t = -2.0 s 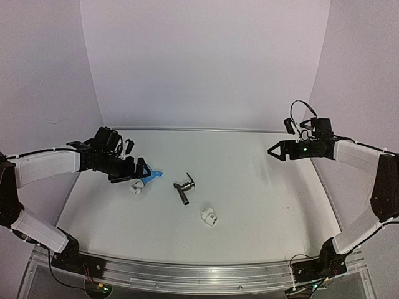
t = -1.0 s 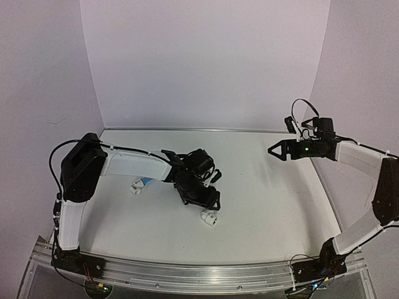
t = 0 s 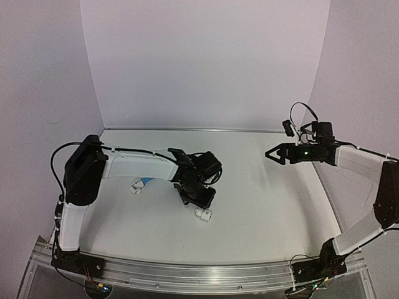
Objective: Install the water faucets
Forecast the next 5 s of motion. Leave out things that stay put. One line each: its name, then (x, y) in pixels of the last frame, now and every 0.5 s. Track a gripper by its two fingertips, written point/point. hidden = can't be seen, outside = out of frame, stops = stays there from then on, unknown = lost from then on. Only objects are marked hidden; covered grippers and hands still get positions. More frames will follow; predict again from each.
white pipe elbow fitting: (203, 214) (206, 177) (207, 176) (214, 207) (218, 202) (218, 202) (217, 203) stops
robot's left gripper: (201, 204)/(208, 207) (200, 161)/(209, 163) (198, 163)/(207, 165) (201, 159)/(205, 159) (184, 184)/(202, 189) (193, 189)/(211, 194) (192, 195)/(210, 200) (194, 202)/(209, 208) (199, 205)/(212, 216) (207, 204)/(217, 217) (210, 202)/(216, 209)
robot's right gripper: (265, 155)/(271, 154) (233, 174)/(234, 174) (213, 179)/(213, 178) (207, 179)/(210, 178) (221, 190)/(227, 182) (225, 190)/(231, 180) (217, 198)/(222, 193) (214, 207)/(217, 205) (223, 188)/(229, 188) (237, 169)/(241, 170) (237, 169)/(240, 170)

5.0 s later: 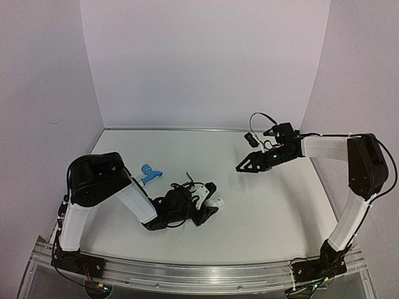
white pipe elbow fitting: (214, 204) (209, 194) (192, 200) (173, 208) (154, 215) stops
metal lever faucet: (185, 188) hidden hidden hidden (185, 188) (185, 188) (185, 188) (185, 188) (185, 188) (189, 180) (198, 164)
robot's left gripper: (210, 202)/(217, 209) (203, 194)/(210, 201) (161, 199)/(170, 205) (142, 211)/(150, 218) (143, 215)/(151, 223) (145, 211)/(158, 223) (150, 178)/(168, 188) (153, 181)/(169, 193) (180, 184)/(189, 192) (187, 183)/(193, 188) (190, 187)/(193, 190)

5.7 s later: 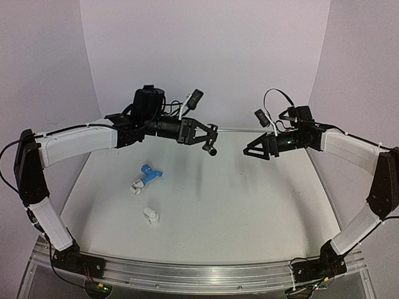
metal lever faucet: (211, 140) (208, 124) (207, 121) (207, 123) (205, 122) (204, 122) (212, 116) (216, 115) (212, 122) (210, 127) (211, 130)
robot's left gripper: (214, 135)/(217, 136) (216, 114)/(215, 114) (215, 109)/(211, 110) (217, 114)/(211, 114) (218, 111)/(212, 110) (220, 109)/(204, 109) (197, 109)/(191, 111) (195, 132)/(198, 140) (199, 134)/(203, 142) (202, 136)/(203, 138) (203, 140)/(204, 141)
robot's right gripper: (246, 152)/(245, 149) (235, 147)/(225, 138) (227, 141)/(212, 135) (220, 142)/(209, 139) (221, 141)/(214, 140) (220, 143)/(215, 143) (224, 132)/(221, 131) (223, 132)/(221, 131) (219, 140)/(217, 140) (219, 144)/(216, 143) (218, 144)/(210, 140)

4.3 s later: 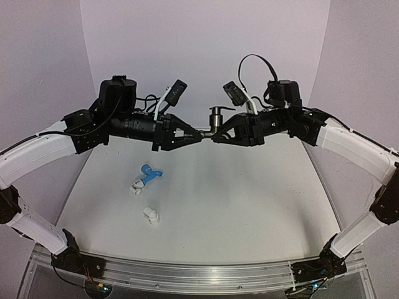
metal lever faucet: (211, 126) (209, 129) (214, 132) (214, 132) (215, 133) (220, 130) (231, 143) (235, 143) (236, 143) (240, 141) (240, 141)
robot's left gripper: (202, 136)/(203, 138) (202, 139)/(203, 141) (207, 141)/(208, 143) (208, 142)/(209, 144) (208, 143)/(209, 145) (187, 142)/(200, 150) (143, 179)/(163, 189) (148, 191)/(155, 215) (153, 206)/(149, 228) (157, 207)/(152, 226) (156, 210)/(152, 225)
robot's right gripper: (219, 144)/(216, 143) (219, 143)/(210, 138) (215, 146)/(207, 142) (214, 146)/(209, 144) (217, 147)/(213, 147) (216, 143)/(214, 141) (226, 156)/(225, 153) (229, 156)/(229, 153) (231, 155)/(230, 152) (235, 154)/(234, 151) (236, 154)/(234, 151)

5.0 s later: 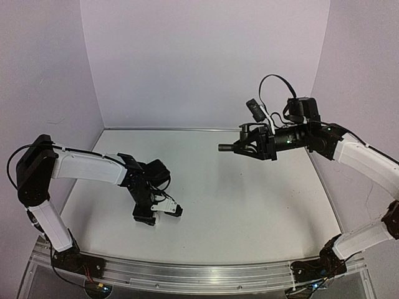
white pipe elbow fitting: (152, 216) (152, 216) (165, 207) (177, 158) (175, 138) (179, 130) (188, 127) (191, 125) (173, 109) (175, 109) (177, 109)
metal lever faucet: (240, 141) (240, 141) (241, 141) (251, 110) (258, 98) (255, 102) (267, 109) (243, 118) (235, 111) (234, 105) (234, 99)
robot's left gripper: (156, 210)/(152, 225) (156, 213)/(153, 225) (165, 209)/(164, 217) (182, 145)/(183, 150) (186, 137)/(181, 138) (186, 128)/(185, 127) (197, 126)/(193, 123) (202, 126)/(197, 122) (181, 108)/(178, 103) (195, 127)/(191, 121) (200, 126)/(196, 120)
robot's right gripper: (236, 154)/(234, 151) (236, 155)/(234, 152) (237, 155)/(235, 152) (248, 110)/(247, 106) (250, 111)/(249, 107) (247, 107)/(246, 101) (260, 124)/(258, 113) (240, 137)/(239, 127) (227, 125)/(227, 118) (225, 129)/(223, 123) (219, 128)/(218, 122)

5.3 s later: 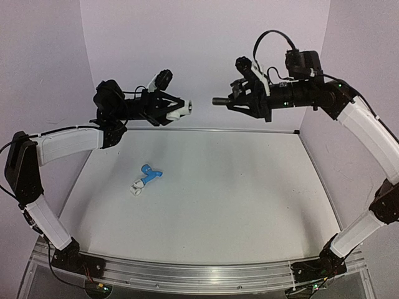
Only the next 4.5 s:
white pipe elbow fitting: (179, 109) (185, 114) (181, 111) (182, 113) (183, 114) (184, 116) (183, 118) (177, 119) (169, 119) (158, 120)
metal lever faucet: (233, 95) (230, 98) (227, 106) (218, 115) (217, 115) (217, 119) (216, 123) (214, 118) (211, 109) (205, 110)
robot's left gripper: (189, 109)/(186, 104) (196, 115)/(192, 109) (192, 110)/(186, 103) (194, 114)/(188, 107) (196, 115)/(191, 108) (197, 117)/(193, 110) (196, 119)/(192, 112) (192, 120)/(187, 116) (184, 116)/(179, 121) (173, 113)/(170, 128)
robot's right gripper: (225, 110)/(225, 103) (224, 114)/(223, 104) (219, 126)/(217, 114) (210, 135)/(209, 122) (208, 134)/(208, 121) (208, 136)/(207, 124) (206, 140)/(205, 127) (202, 140)/(202, 127) (199, 134)/(198, 125) (192, 133)/(191, 129)

